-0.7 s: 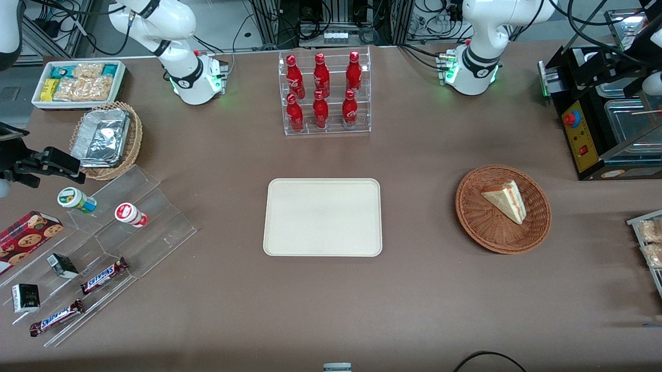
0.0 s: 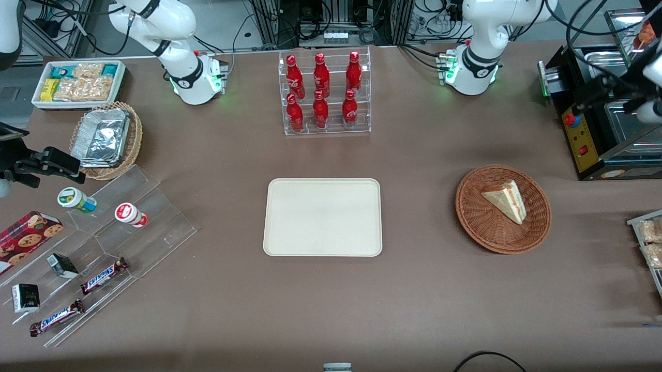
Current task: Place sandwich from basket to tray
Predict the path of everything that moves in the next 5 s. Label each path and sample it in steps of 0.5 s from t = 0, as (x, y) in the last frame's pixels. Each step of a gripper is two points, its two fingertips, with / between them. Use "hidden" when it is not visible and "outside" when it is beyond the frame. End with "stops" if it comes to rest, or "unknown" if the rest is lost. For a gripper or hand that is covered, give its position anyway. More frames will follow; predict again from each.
triangular sandwich: (507, 200) (507, 200) (507, 200) (507, 200) (507, 200) (507, 200) (507, 201) (508, 199) (488, 191) (434, 193) (385, 203)
gripper: (575, 113)/(623, 110) (565, 158)/(603, 150) (538, 182)/(568, 169) (526, 193)/(548, 176) (516, 200)/(536, 181) (503, 204)/(520, 185) (499, 200)/(513, 184) (504, 190)/(510, 186) (490, 178)/(496, 175) (420, 168)/(426, 167) (373, 189)/(377, 189)

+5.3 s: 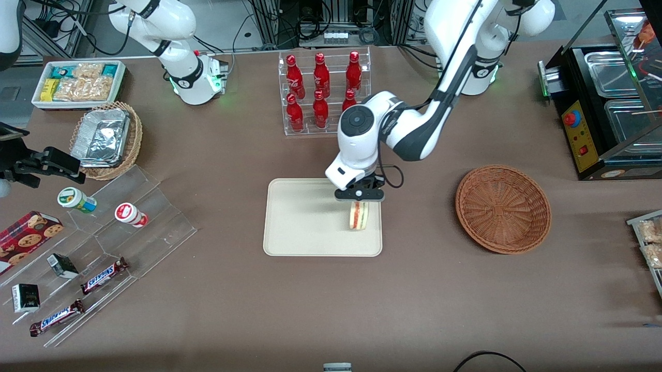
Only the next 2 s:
gripper: (360, 194)/(364, 194) (357, 201)/(362, 201) (356, 202)/(364, 201) (351, 211)/(381, 205) (410, 180)/(447, 170)

